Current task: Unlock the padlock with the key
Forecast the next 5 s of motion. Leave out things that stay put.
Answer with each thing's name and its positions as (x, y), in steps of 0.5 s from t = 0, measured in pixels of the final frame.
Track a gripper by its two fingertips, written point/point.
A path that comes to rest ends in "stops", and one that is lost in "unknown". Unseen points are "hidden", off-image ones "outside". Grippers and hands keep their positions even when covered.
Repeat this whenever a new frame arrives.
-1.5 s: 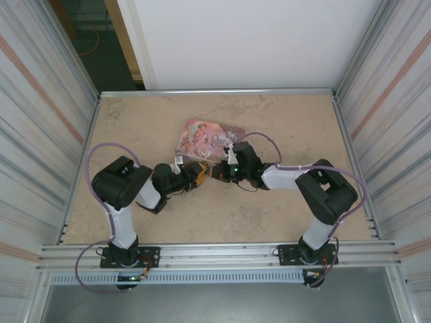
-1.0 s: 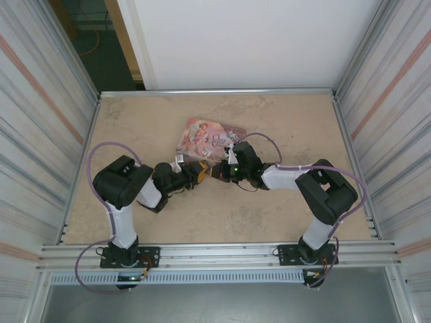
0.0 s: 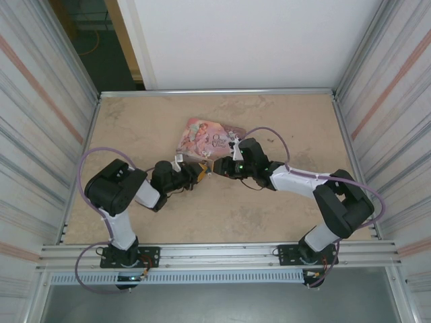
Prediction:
robot's right gripper: (212, 167)/(217, 169) (221, 162)/(231, 163) (228, 158)/(247, 155) (224, 175)/(242, 157) (223, 184)/(234, 160) (220, 192)/(226, 167) (218, 193)/(221, 172) (211, 188)/(213, 173) (208, 185)/(209, 176) (206, 183)/(207, 178) (207, 180)/(208, 178)

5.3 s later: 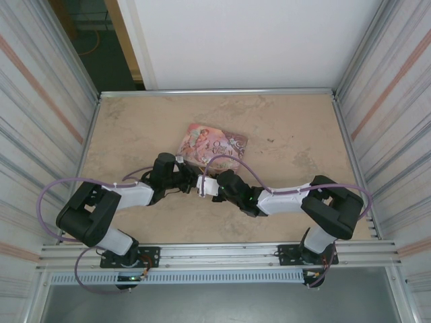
pink tin box: (212, 149) (212, 149) (212, 149) (213, 148) (215, 147) (216, 147) (218, 149) (222, 151) (226, 150) stops
small blue padlock: hidden hidden hidden hidden hidden (213, 173) (219, 175) (225, 174) (231, 175) stops
small silver key: hidden hidden hidden hidden hidden hidden (223, 179) (230, 178) (234, 178) (238, 179) (234, 179)
robot's left gripper: (205, 176)/(206, 175) (205, 176)/(206, 174) (205, 176)/(206, 174) (209, 176)/(209, 175) (211, 177)/(212, 175) (213, 182)/(216, 175) (202, 173)/(208, 165) (187, 163)/(196, 158) (182, 159)/(195, 155) (180, 156)/(192, 151) (188, 150)/(200, 145)
robot's right gripper: (208, 180)/(209, 177) (208, 179)/(208, 178) (209, 178)/(209, 178) (212, 179)/(212, 179) (214, 179)/(214, 179) (216, 180)/(216, 180) (224, 180)/(224, 180) (230, 179)/(230, 179) (236, 181)/(236, 181) stops

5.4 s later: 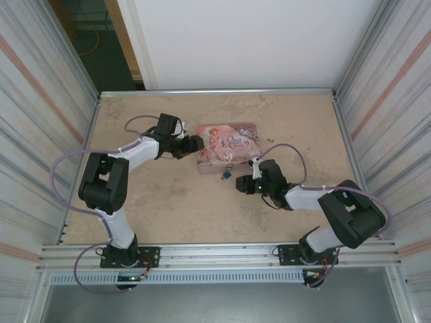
robot's left gripper: (193, 152)/(204, 148) (193, 155)/(204, 151) (191, 160)/(202, 156) (188, 159)/(200, 155) (183, 148)/(195, 146) (196, 153)/(207, 152) (204, 154)/(214, 153) (208, 155)/(217, 153) stops
robot's right gripper: (236, 181)/(242, 180) (235, 169)/(248, 168) (232, 160)/(246, 158) (237, 162)/(254, 160) (243, 165)/(259, 163) (240, 166)/(254, 164) (239, 167)/(252, 166) (233, 173)/(244, 172) (228, 171)/(237, 169) (225, 169)/(233, 167) (225, 170)/(231, 168)

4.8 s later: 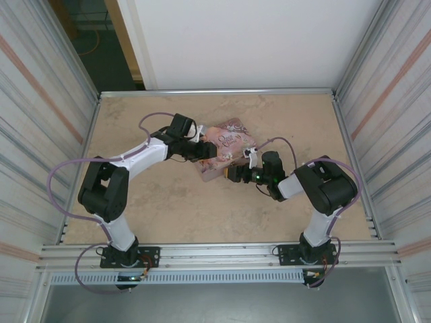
robot's right gripper: (224, 170)/(231, 168) (226, 171)/(231, 169) (227, 172)/(230, 171) (230, 171)/(230, 171) (232, 172)/(232, 172) (234, 170)/(234, 170) (234, 169)/(234, 169) (235, 167)/(235, 167) (236, 165)/(236, 165) (238, 157)/(238, 157) (236, 159)/(242, 161)

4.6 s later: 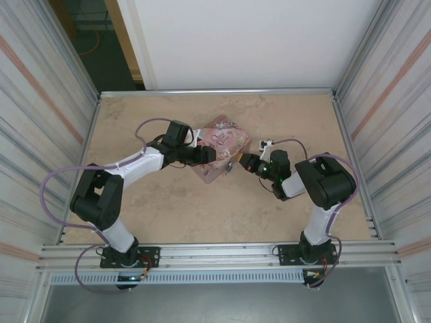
pink tin box: (217, 149) (215, 149) (214, 149) (214, 150) (214, 150) (214, 151) (214, 151) (211, 149) (208, 148) (206, 148) (204, 149)
small blue padlock: (230, 167) (229, 168) (227, 169) (227, 170) (226, 172) (226, 174) (227, 173) (226, 168) (225, 163) (229, 155) (238, 151)
small silver key: (226, 173) (224, 174) (223, 175) (223, 176) (222, 177) (222, 179) (223, 178) (222, 173) (222, 169) (225, 160) (234, 156)
robot's left gripper: (209, 161)/(217, 159) (207, 160)/(215, 158) (205, 160)/(213, 158) (205, 160)/(212, 158) (204, 160)/(212, 158) (203, 161)/(212, 158) (203, 161)/(211, 159) (204, 161)/(212, 159) (204, 161)/(212, 159) (203, 161)/(211, 158) (197, 161)/(206, 158)
robot's right gripper: (238, 156)/(238, 156) (235, 160)/(241, 161) (225, 162)/(232, 161) (223, 165)/(228, 164) (224, 167)/(227, 166) (227, 169)/(227, 169) (229, 168)/(229, 168) (229, 164)/(229, 164) (229, 158)/(229, 158) (234, 151)/(234, 151) (243, 148)/(243, 148)

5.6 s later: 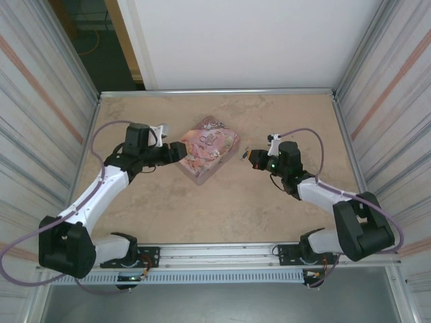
small blue padlock: (245, 154) (246, 159) (251, 164) (257, 175) (250, 192) (243, 201) (238, 205) stops
small silver key: (242, 159) (243, 165) (249, 170) (255, 182) (250, 199) (244, 207) (239, 211) (238, 211) (241, 209) stops
robot's left gripper: (178, 154)/(188, 151) (161, 156)/(173, 152) (151, 159)/(164, 155) (149, 163)/(163, 159) (149, 164)/(163, 160) (149, 165)/(163, 161) (149, 167)/(163, 162) (149, 168)/(163, 163) (149, 168)/(163, 163) (149, 168)/(163, 163) (141, 165)/(158, 160)
robot's right gripper: (249, 152)/(249, 152) (248, 157)/(248, 157) (253, 161)/(253, 161) (259, 170)/(259, 170) (249, 187)/(250, 187) (243, 197)/(243, 197) (238, 200)/(238, 200) (235, 200)/(235, 200) (234, 200)/(234, 200) (234, 197)/(236, 197) (242, 175)/(249, 173)

